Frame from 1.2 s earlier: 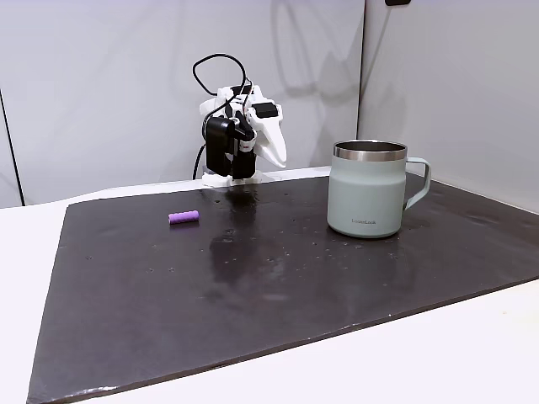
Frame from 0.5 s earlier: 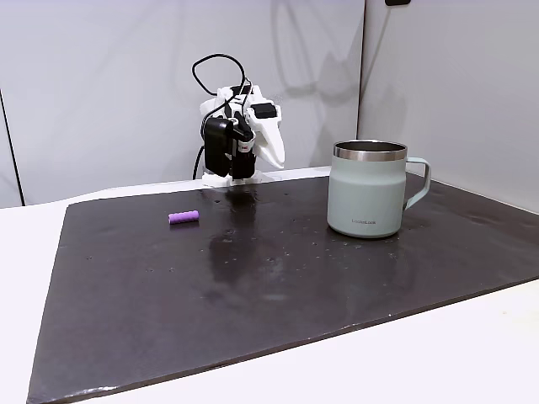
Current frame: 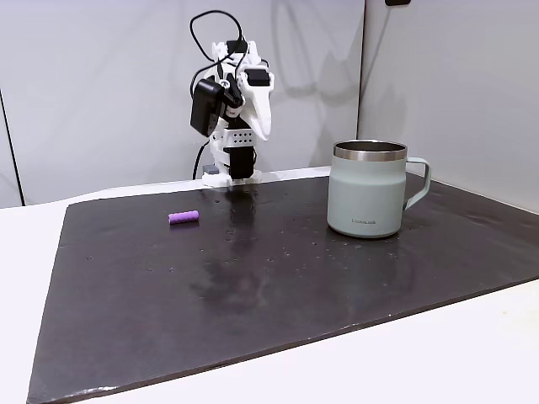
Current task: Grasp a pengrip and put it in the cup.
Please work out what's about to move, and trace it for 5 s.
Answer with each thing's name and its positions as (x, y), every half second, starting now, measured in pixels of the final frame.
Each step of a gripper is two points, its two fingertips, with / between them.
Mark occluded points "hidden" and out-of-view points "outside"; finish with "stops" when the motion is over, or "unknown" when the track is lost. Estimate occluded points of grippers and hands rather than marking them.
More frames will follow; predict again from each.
purple pen grip: (184, 217) (184, 217) (184, 217) (184, 217) (184, 217) (184, 215) (188, 174) (206, 99) (270, 94) (336, 103) hidden
white robot gripper: (267, 136)/(265, 140) (238, 152)/(237, 153) (210, 168)/(209, 166) (181, 183)/(181, 179) (181, 215)/(181, 209) (180, 220)/(182, 215) (184, 178)/(186, 174) (203, 99)/(205, 100) (269, 94)/(268, 95) (336, 104)/(332, 105) (383, 104)/(361, 116)

